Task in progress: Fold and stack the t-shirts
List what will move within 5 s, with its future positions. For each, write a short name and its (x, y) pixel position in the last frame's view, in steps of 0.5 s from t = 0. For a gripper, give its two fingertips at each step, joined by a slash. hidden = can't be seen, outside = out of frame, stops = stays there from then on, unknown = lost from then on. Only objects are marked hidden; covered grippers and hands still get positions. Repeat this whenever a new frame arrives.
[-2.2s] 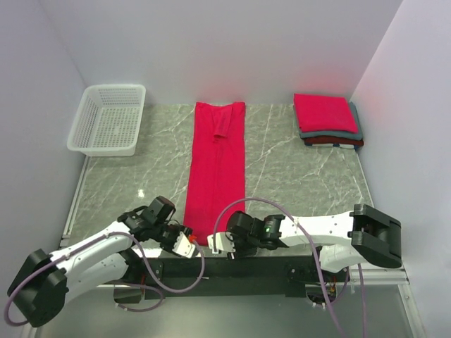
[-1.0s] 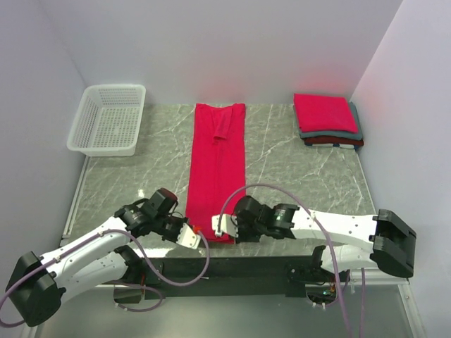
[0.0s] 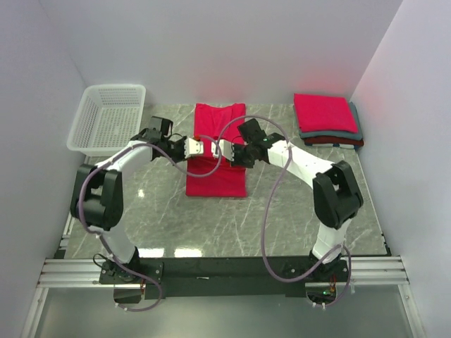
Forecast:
robot's left gripper: (195, 158)/(195, 158) (198, 150)/(198, 150) (188, 140)/(192, 150) (184, 169)/(187, 180) (188, 168)/(192, 176) (191, 183)/(193, 189) (184, 146)/(190, 152) (191, 144)/(198, 147) (195, 145)/(201, 148) stops
robot's right gripper: (238, 163)/(238, 163) (239, 153)/(239, 153) (245, 144)/(248, 135) (237, 169)/(240, 164) (234, 170)/(236, 168) (238, 187)/(241, 186) (243, 154)/(249, 152) (235, 150)/(243, 150) (235, 150)/(241, 150) (233, 153)/(240, 153) (234, 154)/(241, 154)

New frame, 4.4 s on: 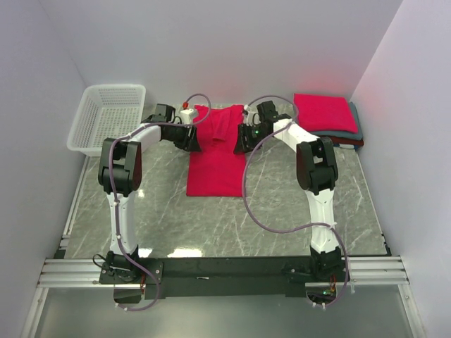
robot's left gripper: (195, 148)/(201, 151) (195, 149)/(201, 152) (195, 151)/(201, 153) (195, 150)/(201, 153) (195, 150)/(201, 153) (197, 153)/(197, 153) (195, 151)/(195, 151) (192, 149)/(192, 149) (192, 148)/(194, 149) (180, 150)/(186, 154) (183, 187)/(186, 198)
robot's right gripper: (234, 153)/(240, 153) (234, 154)/(241, 154) (236, 154)/(245, 153) (235, 152)/(243, 151) (236, 155)/(244, 154) (238, 155)/(238, 155) (234, 153)/(234, 153) (235, 150)/(235, 150) (237, 151)/(238, 151) (237, 149)/(249, 146) (241, 188)/(251, 188)

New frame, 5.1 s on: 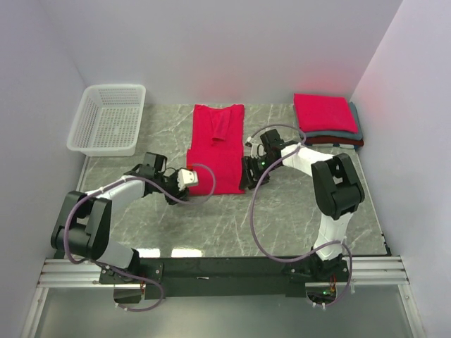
red t-shirt: (216, 151) (216, 151) (216, 151) (216, 151) (216, 151) (216, 151) (217, 148) (220, 162) (223, 176) (223, 174) (220, 188)
robot's left gripper: (186, 188)/(188, 199) (190, 190)/(190, 197) (189, 193)/(188, 202) (190, 193)/(189, 202) (192, 190)/(190, 198) (192, 192)/(191, 195) (190, 185)/(190, 185) (189, 186)/(189, 186) (193, 204)/(193, 204) (199, 151)/(199, 151) (198, 165)/(198, 165)
robot's right gripper: (240, 188)/(248, 188) (240, 195)/(243, 195) (252, 192)/(259, 183) (245, 202)/(245, 190) (244, 200)/(243, 189) (241, 194)/(240, 192) (240, 177)/(240, 177) (245, 181)/(245, 181) (255, 203)/(255, 203) (249, 152)/(249, 152) (243, 167)/(243, 167)

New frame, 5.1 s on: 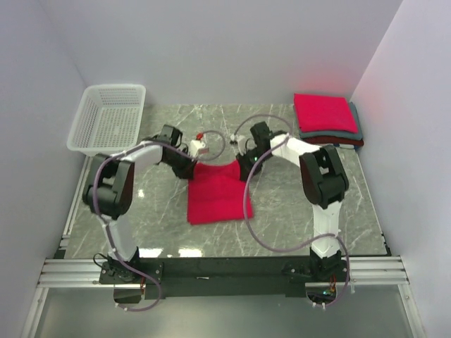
red t-shirt: (219, 194) (213, 222) (213, 222) (213, 222) (213, 222) (213, 221) (214, 217) stops
robot's left gripper: (193, 179)/(193, 179) (192, 184)/(195, 193) (213, 192)/(214, 202) (219, 201)/(218, 205) (217, 206)/(217, 206) (220, 198)/(220, 198) (221, 185)/(221, 185) (220, 188)/(220, 188) (219, 181)/(219, 190) (195, 180)/(198, 184) (196, 188)/(200, 188)
robot's right gripper: (241, 181)/(241, 181) (238, 192)/(241, 191) (229, 182)/(229, 182) (225, 183)/(225, 183) (216, 192)/(216, 192) (213, 201)/(213, 201) (213, 201)/(213, 201) (215, 197)/(215, 197) (228, 175)/(234, 174) (244, 188)/(251, 187) (239, 189)/(246, 188)

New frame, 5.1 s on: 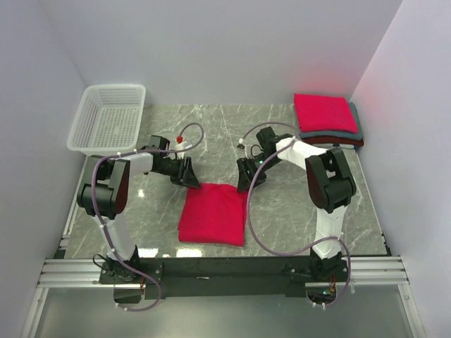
red t-shirt: (214, 215) (215, 213) (216, 212) (217, 211) (217, 211) (217, 209) (217, 202) (218, 193) stops
robot's left gripper: (196, 186)/(200, 186) (196, 185)/(200, 185) (192, 182)/(196, 182) (188, 177)/(194, 178) (190, 179)/(195, 179) (193, 180)/(193, 180) (188, 172)/(188, 172) (187, 165)/(189, 166) (198, 166)/(202, 166) (199, 172)/(202, 170) (212, 189)/(214, 189)
robot's right gripper: (238, 192)/(245, 190) (244, 191)/(244, 191) (246, 187)/(246, 187) (246, 188)/(246, 188) (246, 187)/(246, 187) (246, 187)/(246, 187) (249, 180)/(249, 180) (249, 170)/(253, 167) (236, 161)/(237, 161) (235, 171)/(239, 172) (220, 184)/(222, 185)

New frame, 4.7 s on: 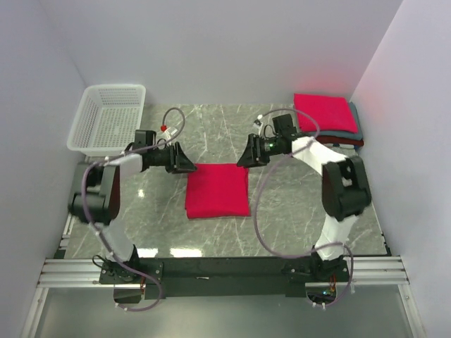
robot's left gripper: (195, 171)/(198, 169) (213, 206)/(215, 205) (205, 201)/(207, 200) (205, 218)/(206, 217) (198, 200)/(200, 199) (214, 186)/(216, 185) (194, 183)/(197, 180) (211, 174)/(217, 186) (238, 205)/(239, 214) (246, 206)/(246, 217) (246, 209)/(246, 209)
robot's right gripper: (236, 166)/(242, 167) (221, 210)/(223, 211) (231, 201)/(232, 202) (225, 216)/(226, 217) (235, 206)/(235, 207) (222, 183)/(222, 184) (235, 177)/(237, 179) (259, 161)/(268, 166) (269, 169)/(278, 178) (265, 176)/(272, 185) (262, 177)/(270, 187)

